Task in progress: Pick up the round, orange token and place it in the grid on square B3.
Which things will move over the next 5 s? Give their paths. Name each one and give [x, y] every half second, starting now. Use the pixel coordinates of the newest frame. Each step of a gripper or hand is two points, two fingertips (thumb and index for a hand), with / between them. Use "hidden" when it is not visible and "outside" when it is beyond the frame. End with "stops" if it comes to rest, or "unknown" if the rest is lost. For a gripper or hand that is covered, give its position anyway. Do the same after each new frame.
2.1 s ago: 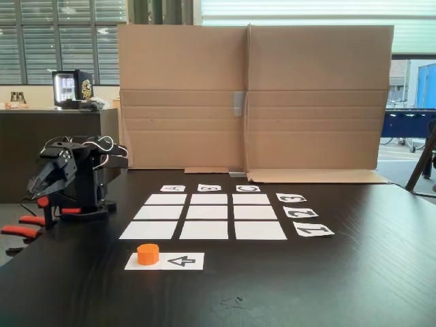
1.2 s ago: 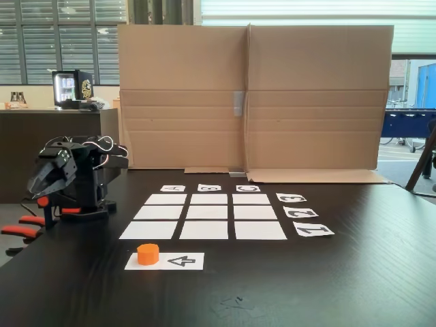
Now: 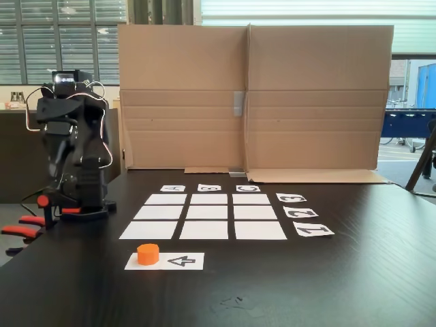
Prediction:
round orange token: [148, 255] [148, 255] [148, 255] [148, 255] [148, 255] [148, 255] [148, 255] [148, 255] [150, 210] [163, 177] [192, 163]
black robot gripper: [52, 182]/[52, 176] [71, 194]/[87, 177] [91, 214]/[130, 200] [113, 234]/[159, 227] [128, 241]/[177, 235] [135, 249]/[185, 242] [138, 255]/[187, 247] [138, 260]/[159, 262] [142, 216]/[162, 213] [156, 184]/[175, 178] [186, 170]/[202, 163]

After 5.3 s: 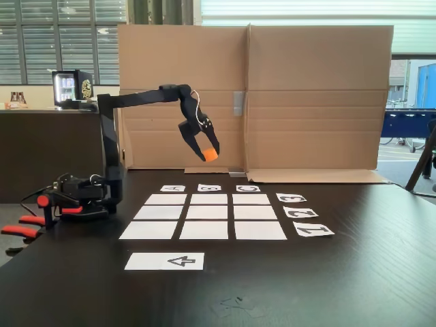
round orange token: [210, 155] [211, 181] [209, 191] [210, 194] stops
black robot gripper: [204, 161]/[218, 154] [203, 181]/[221, 180] [202, 195]/[218, 191] [202, 198]/[220, 194] [202, 196]/[227, 181] [201, 184]/[227, 154] [136, 175]/[151, 156] [55, 188]/[57, 179] [29, 198]/[27, 192] stops
human hand: outside outside outside [82, 143]/[72, 149] outside [411, 118]/[404, 124] outside outside outside outside outside

